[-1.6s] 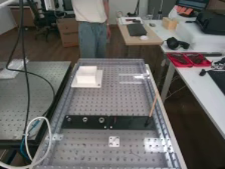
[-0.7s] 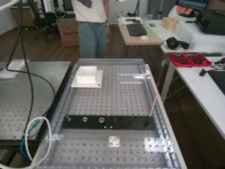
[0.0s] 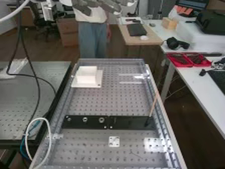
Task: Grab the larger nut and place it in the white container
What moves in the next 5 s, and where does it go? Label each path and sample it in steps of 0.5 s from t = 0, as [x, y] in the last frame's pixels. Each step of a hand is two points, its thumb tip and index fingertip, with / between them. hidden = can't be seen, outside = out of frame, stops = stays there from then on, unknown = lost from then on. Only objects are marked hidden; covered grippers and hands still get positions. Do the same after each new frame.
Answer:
five-fingered robot hand: [104, 3]/[134, 1] [99, 24]/[127, 23] [95, 45]/[120, 45] [88, 68]/[110, 70] [79, 93]/[92, 98] [78, 105]/[86, 108] [79, 109]/[86, 112] [81, 114]/[87, 116] [83, 118]/[88, 119] stops
human hand in black glove on the left: outside outside outside [90, 14]/[94, 16] [87, 22]/[90, 25] [89, 28]/[92, 32] [90, 30]/[94, 34] [91, 32]/[95, 35] [90, 32]/[94, 37] stops
bare human hand on the right: [108, 36]/[109, 40] [107, 36]/[108, 40] [107, 36]/[108, 40] [107, 35]/[108, 39] [107, 35]/[107, 39] [106, 34]/[107, 38] [105, 32]/[106, 36] [104, 31]/[105, 34] [103, 25]/[104, 28] stops

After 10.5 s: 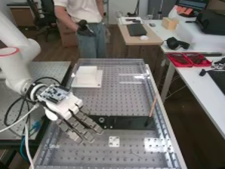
five-fingered robot hand: [83, 114]/[88, 114] [85, 97]/[90, 97] [91, 72]/[96, 70] [94, 55]/[98, 53] [94, 54]/[99, 52] [93, 61]/[98, 60] [92, 68]/[99, 66] [91, 68]/[105, 64] [94, 45]/[112, 38] [97, 20]/[119, 10] [103, 15]/[129, 7]
human hand in black glove on the left: [91, 32]/[95, 34] [91, 25]/[96, 26] [93, 18]/[98, 18] [93, 14]/[98, 15] [92, 16]/[97, 17] [92, 20]/[96, 21] [91, 23]/[95, 24] [90, 19]/[95, 20] [91, 7]/[97, 8] outside outside
bare human hand on the right: [103, 24]/[104, 27] [103, 24]/[104, 27] [102, 24]/[104, 27] [102, 30]/[103, 34] [101, 24]/[102, 27] [103, 25]/[105, 29] [106, 30]/[108, 34] [109, 29]/[111, 33] [120, 27]/[125, 29] [129, 30]/[136, 29] [128, 31]/[136, 30]

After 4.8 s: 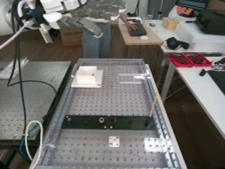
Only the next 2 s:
five-fingered robot hand: [100, 14]/[125, 6] [107, 16]/[134, 8] [108, 19]/[134, 13] [104, 20]/[130, 15] [100, 21]/[126, 17]

